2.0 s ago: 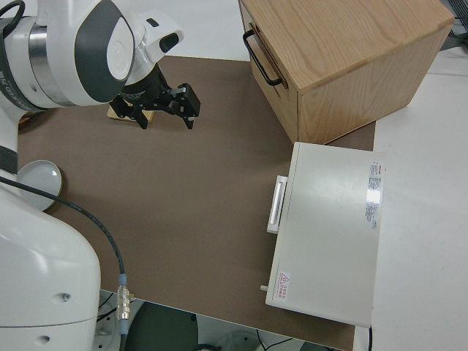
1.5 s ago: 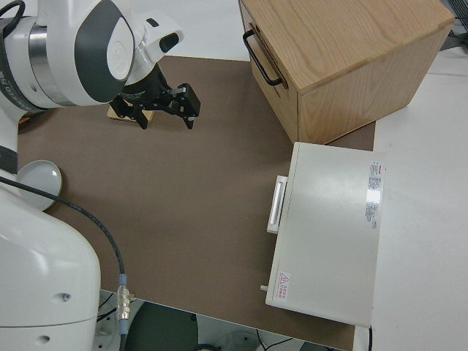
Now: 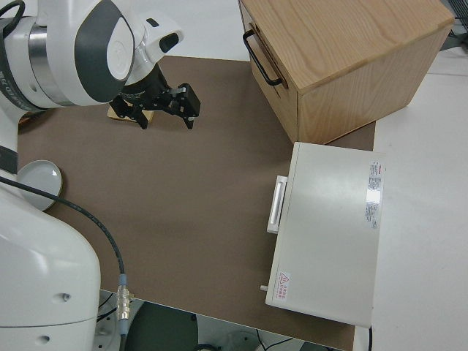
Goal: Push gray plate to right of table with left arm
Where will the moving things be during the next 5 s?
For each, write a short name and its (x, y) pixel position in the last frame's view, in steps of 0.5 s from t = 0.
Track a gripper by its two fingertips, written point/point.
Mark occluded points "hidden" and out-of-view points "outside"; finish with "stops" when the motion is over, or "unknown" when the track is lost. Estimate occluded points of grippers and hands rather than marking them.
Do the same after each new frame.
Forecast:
gray plate: (37, 186) (37, 186) (37, 186) (37, 187) (36, 189) (49, 189) (62, 189) (99, 193) (139, 199) (163, 198) (172, 198)
left gripper: outside outside outside (19, 189)/(10, 194) (16, 186)/(13, 189) (29, 186)/(27, 190) (43, 186)/(40, 191) (78, 192)/(75, 197) (116, 200)/(113, 204) (139, 200)/(137, 205) (139, 194)/(131, 199)

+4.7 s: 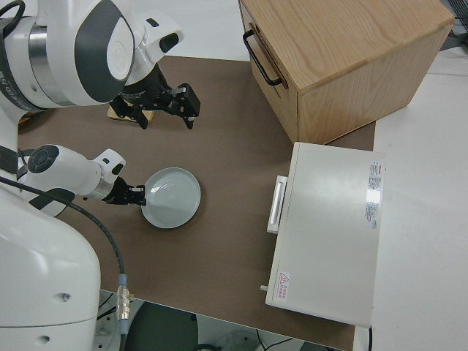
left gripper: (146, 200)/(145, 205) (135, 191)/(124, 196) (124, 182)/(104, 187) (106, 171)/(79, 177) (59, 158)/(35, 163) (22, 147)/(0, 152) outside outside outside outside outside

